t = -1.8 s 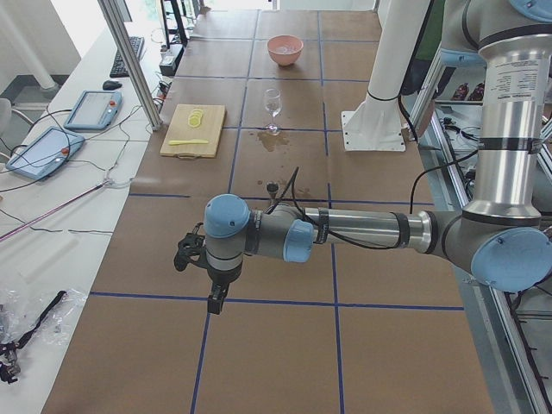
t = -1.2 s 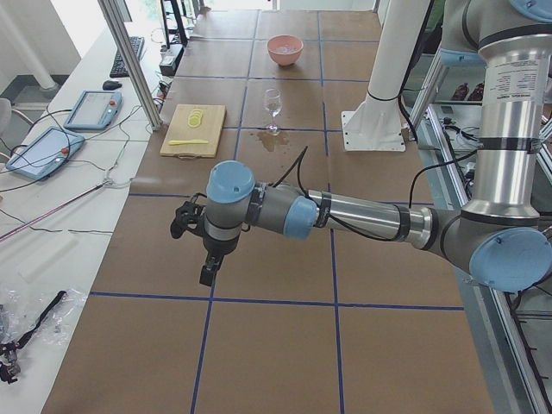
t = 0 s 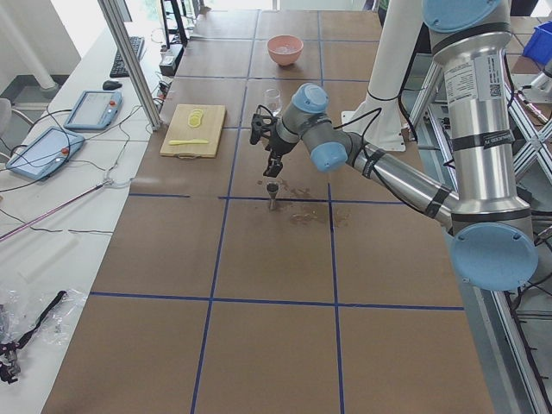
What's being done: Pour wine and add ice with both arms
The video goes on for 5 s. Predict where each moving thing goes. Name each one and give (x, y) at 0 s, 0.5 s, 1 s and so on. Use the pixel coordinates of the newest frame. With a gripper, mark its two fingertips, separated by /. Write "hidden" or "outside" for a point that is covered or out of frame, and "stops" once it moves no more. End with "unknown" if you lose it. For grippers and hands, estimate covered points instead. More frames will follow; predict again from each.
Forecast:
robot's left gripper: (265, 175)/(267, 152) (289, 183)/(287, 162) (306, 191)/(301, 171) (298, 198)/(294, 179) (287, 203)/(284, 184) (281, 204)/(279, 186) (278, 204)/(276, 187) (275, 205)/(273, 189) (271, 208)/(269, 192) (270, 207)/(268, 194) (267, 199)/(267, 194)

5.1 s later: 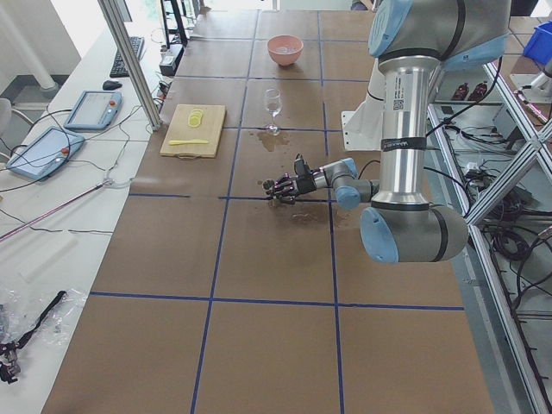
steel jigger: (270, 193) (265, 182) (259, 171) (255, 157) (251, 143) (248, 128) (251, 112) (255, 98) (263, 96) (270, 95) (272, 96)
robot's left gripper: (267, 198)/(266, 194) (262, 191)/(261, 186) (255, 178)/(255, 173) (244, 165)/(244, 161) (242, 151)/(242, 147) (242, 134)/(243, 131) (244, 118)/(245, 115) (250, 103)/(251, 100) (260, 99)/(262, 97) (265, 99)/(267, 98) (267, 100)/(269, 99)
robot's right gripper: (263, 3)/outside (263, 3)/outside (264, 3)/outside (264, 3)/outside (263, 2)/outside (261, 5)/(264, 1) (268, 17)/(270, 11) (273, 25)/(276, 19) (277, 31)/(280, 25) stops

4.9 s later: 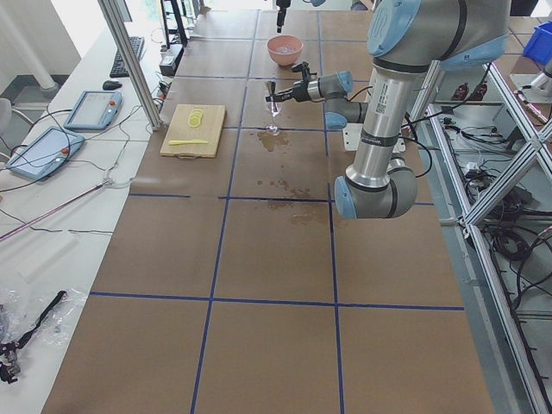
steel jigger: (273, 97) (271, 95) (271, 95) (271, 95) (272, 95) (272, 94) (272, 95) (272, 96) (272, 97) (271, 102) (270, 111)
robot's left gripper: (267, 100)/(269, 99) (266, 99)/(268, 99) (263, 97)/(265, 98) (263, 95)/(264, 97) (266, 97)/(267, 99) (266, 96)/(267, 99) (265, 94)/(266, 98) (265, 94)/(266, 98) (266, 95)/(267, 98) (265, 100)/(266, 103) (263, 115)/(264, 117)

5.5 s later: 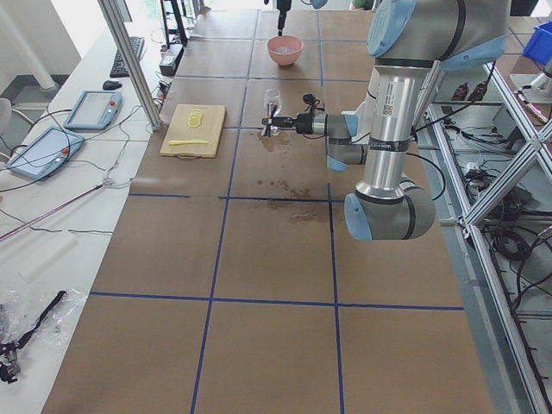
steel jigger: (269, 121) (269, 125) (269, 131) (267, 148) (265, 163) stops
robot's left gripper: (262, 122)/(264, 123) (262, 122)/(263, 122) (262, 131)/(263, 132) (258, 157)/(259, 157) (257, 164)/(258, 166) (257, 165)/(258, 166) (257, 165)/(258, 167) (257, 165)/(258, 166) (257, 165)/(259, 165) (258, 164)/(259, 163) (260, 164)/(262, 161)
robot's right gripper: (280, 37)/(283, 30) (280, 41)/(282, 33) (279, 42)/(281, 35) (279, 43)/(281, 36) (283, 50)/(284, 42) (285, 55)/(285, 47) (285, 56)/(285, 50) (285, 54)/(285, 52) stops

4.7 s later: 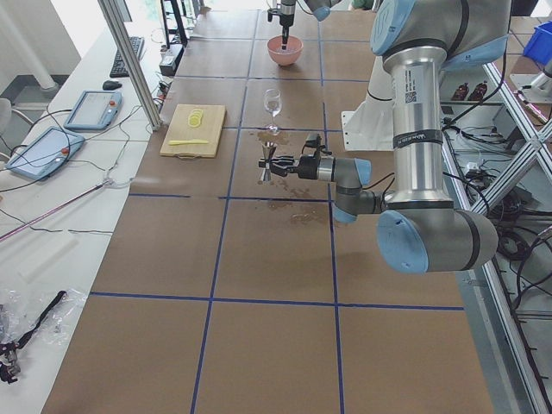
steel jigger: (267, 163) (269, 163) (270, 162) (269, 167) (267, 177) (264, 187) (263, 193) (262, 195) (263, 194) (266, 192) (267, 191)
robot's left gripper: (259, 164)/(261, 162) (261, 164)/(263, 160) (265, 163)/(267, 159) (266, 174)/(267, 169) (263, 184)/(264, 179) (260, 195)/(261, 190) (258, 200)/(258, 196) (258, 203)/(258, 198) (258, 199)/(258, 195) (260, 198)/(261, 194) (263, 196)/(263, 192)
robot's right gripper: (284, 51)/(284, 49) (284, 51)/(284, 48) (281, 43)/(281, 41) (281, 39)/(281, 37) (281, 35)/(281, 33) (281, 32)/(281, 30) (281, 30)/(281, 29) (280, 30)/(281, 29) (279, 28)/(279, 28) stops

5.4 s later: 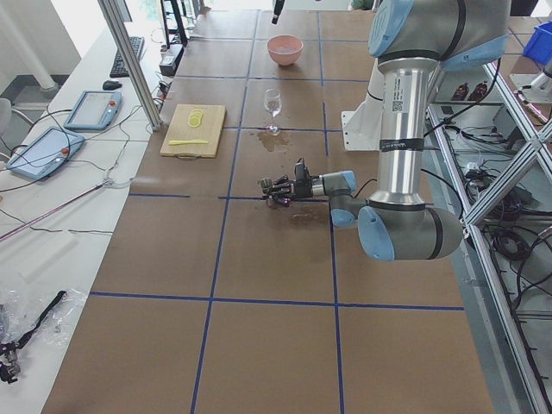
robot's left gripper: (263, 196)/(263, 192) (263, 198)/(263, 194) (263, 200)/(264, 192) (267, 205)/(268, 187) (269, 205)/(271, 187) (274, 206)/(276, 188) (283, 207)/(286, 189) (296, 207)/(299, 188) (305, 200)/(308, 181) (303, 191)/(307, 172) (302, 189)/(306, 170)
robot's right gripper: (274, 26)/(274, 26) (274, 26)/(274, 26) (274, 26)/(274, 26) (274, 26)/(274, 26) (274, 26)/(274, 27) (272, 27)/(273, 27) (272, 34)/(273, 35) (271, 48)/(272, 49) (275, 68)/(275, 68) (274, 83)/(274, 83) (270, 90)/(271, 90)

